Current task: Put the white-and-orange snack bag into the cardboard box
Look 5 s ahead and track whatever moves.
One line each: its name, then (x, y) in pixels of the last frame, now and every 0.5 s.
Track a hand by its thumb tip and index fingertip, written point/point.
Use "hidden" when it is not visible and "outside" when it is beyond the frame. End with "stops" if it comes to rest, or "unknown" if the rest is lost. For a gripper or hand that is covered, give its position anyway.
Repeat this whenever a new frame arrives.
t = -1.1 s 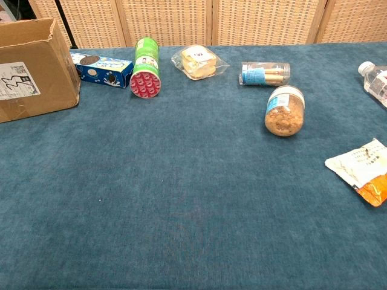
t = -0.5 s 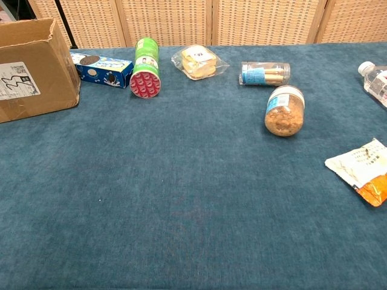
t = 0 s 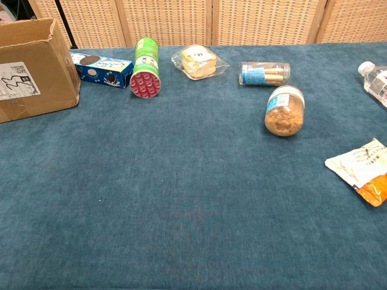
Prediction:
white-and-orange snack bag: (366, 171) (366, 171) (371, 179) (321, 156) (197, 168) (163, 180) (168, 178) (168, 178) (168, 178) (171, 177) (146, 131)
left robot hand: outside outside outside outside outside outside outside outside (94, 199)/(180, 138) (165, 196)/(219, 160) (156, 139)/(170, 128)
right robot hand: outside (386, 172)/(360, 145) (386, 176)/(368, 163) (345, 150)/(312, 133) (210, 160)/(190, 147) (209, 146)/(186, 107) (279, 78)/(266, 0) (377, 54)/(384, 0) outside outside outside

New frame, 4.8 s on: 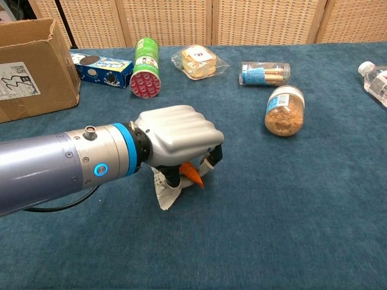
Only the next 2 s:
white-and-orange snack bag: (175, 175) (102, 63) hidden hidden hidden
left robot hand: (187, 183)/(199, 173) (111, 72)/(128, 60) outside outside outside

